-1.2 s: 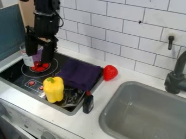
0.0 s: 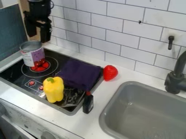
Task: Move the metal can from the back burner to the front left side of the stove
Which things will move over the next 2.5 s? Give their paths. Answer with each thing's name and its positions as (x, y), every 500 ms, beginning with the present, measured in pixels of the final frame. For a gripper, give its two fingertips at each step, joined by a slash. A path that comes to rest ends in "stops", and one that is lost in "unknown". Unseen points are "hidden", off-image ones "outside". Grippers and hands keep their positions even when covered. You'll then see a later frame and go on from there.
metal can with purple and white label: (33, 54) (33, 54) (33, 54) (27, 59) (18, 68) (15, 71)
black robot gripper: (32, 36)/(44, 42) (33, 37)/(45, 43) (34, 39)/(46, 44) (29, 47)/(42, 52) (21, 59)/(34, 65) (17, 61)/(31, 66)

